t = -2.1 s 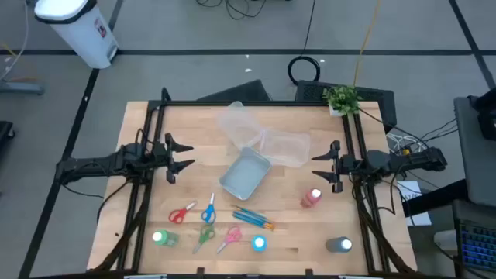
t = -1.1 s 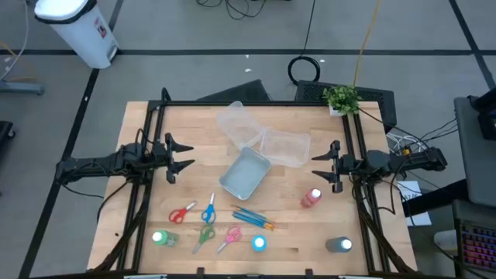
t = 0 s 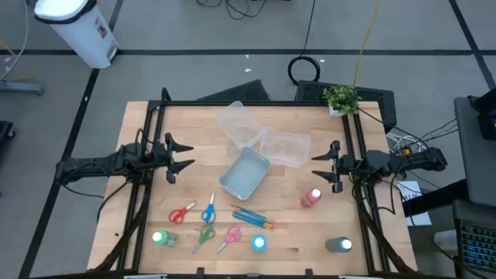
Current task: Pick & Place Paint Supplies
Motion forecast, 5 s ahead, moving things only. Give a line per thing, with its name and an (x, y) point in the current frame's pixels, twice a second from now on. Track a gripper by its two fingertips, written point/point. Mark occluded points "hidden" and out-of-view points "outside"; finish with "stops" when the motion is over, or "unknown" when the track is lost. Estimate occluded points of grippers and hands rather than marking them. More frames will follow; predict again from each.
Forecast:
robot's left gripper: (194, 149)/(195, 161) (194, 149)/(195, 161) (194, 149)/(195, 161) (194, 149)/(195, 161) (194, 149)/(195, 161) (194, 149)/(196, 161) (194, 149)/(196, 161) (194, 148)/(193, 158) (193, 175)/(184, 186) (180, 210)/(181, 223) (161, 224)/(168, 236)

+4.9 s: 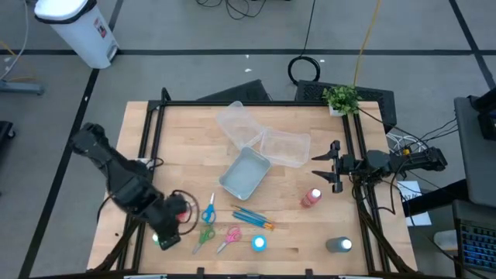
green paint bottle: (165, 238) (165, 238) (166, 237) (166, 237) (167, 236) (167, 235) (176, 222) (205, 178) (220, 138) (232, 104) (232, 98)
robot's left gripper: (166, 223)/(172, 235) (149, 229)/(158, 238) (153, 223)/(162, 232) (154, 225)/(163, 234) (155, 228)/(162, 239) (158, 230)/(162, 236) (164, 213)/(168, 219) (191, 171)/(195, 177) (209, 124)/(213, 129) (220, 97)/(223, 102) (224, 93)/(227, 97)

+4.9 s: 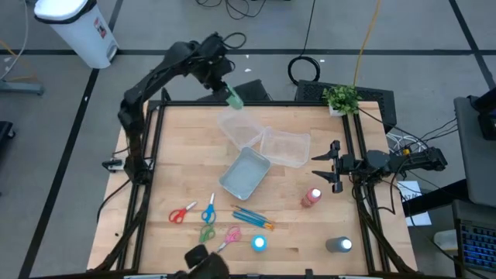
green paint bottle: (232, 96) (233, 104) (234, 105) stops
robot's left gripper: (223, 90)/(226, 94) (226, 99)/(229, 103) (226, 102)/(229, 107) (221, 105)/(223, 109) (228, 101)/(230, 106) (229, 101)/(231, 106) (229, 103)/(231, 108) (231, 99)/(237, 109) (224, 87)/(231, 99) (222, 97)/(225, 115) (208, 130)/(208, 148)

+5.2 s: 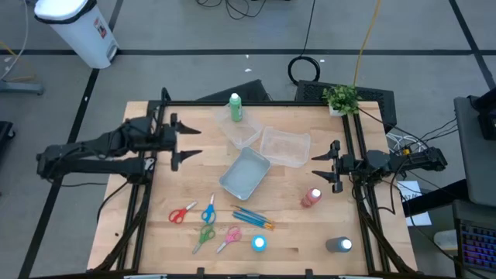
red paint bottle: (311, 198) (311, 198) (311, 198) (311, 198) (310, 199) (310, 199) (309, 200) (307, 201) (300, 201) stops
robot's right gripper: (312, 172)/(311, 161) (312, 172)/(311, 161) (319, 165)/(317, 154) (315, 181)/(313, 166) (317, 192)/(317, 180) (316, 205)/(314, 193) (309, 211)/(307, 197) (307, 211)/(304, 198) (305, 211)/(303, 200) stops

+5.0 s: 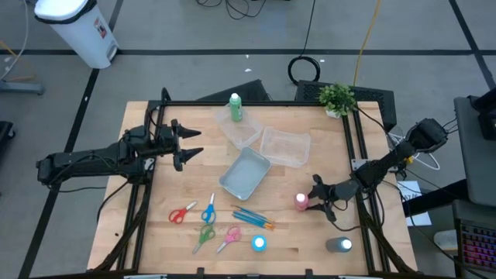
red paint bottle: (301, 202) (302, 193) (312, 176) (296, 169) (287, 163) (285, 163) (284, 163) (284, 163) (281, 162) (267, 147) (253, 133)
robot's left gripper: (202, 133)/(204, 149) (202, 132)/(204, 147) (215, 127)/(218, 142) (243, 122)/(246, 139) (264, 140)/(262, 159) (279, 145)/(278, 165) (281, 145)/(280, 165) (282, 147)/(281, 166) (283, 152)/(282, 166) (280, 156)/(279, 163) (255, 129)/(256, 137)
robot's right gripper: (304, 209)/(302, 202) (301, 199)/(299, 192) (303, 182)/(302, 173) (289, 175)/(290, 167) (285, 170)/(287, 163) (285, 170)/(287, 163) stops

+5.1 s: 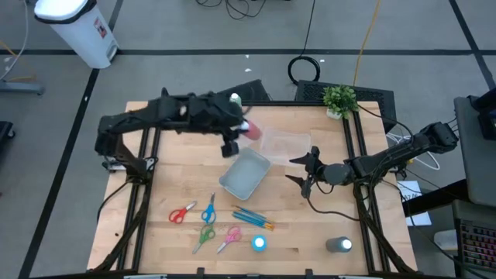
red paint bottle: (250, 129) (240, 122) (230, 115) (222, 110) (222, 111) (222, 113) stops
robot's left gripper: (245, 119)/(247, 127) (226, 95)/(229, 101) (221, 95)/(224, 100) (220, 99)/(224, 104) (220, 104)/(223, 108) (220, 106)/(224, 109) (221, 105)/(224, 109) (221, 105)/(224, 109) (222, 106)/(226, 110) (216, 100)/(227, 111) (195, 106)/(206, 120)

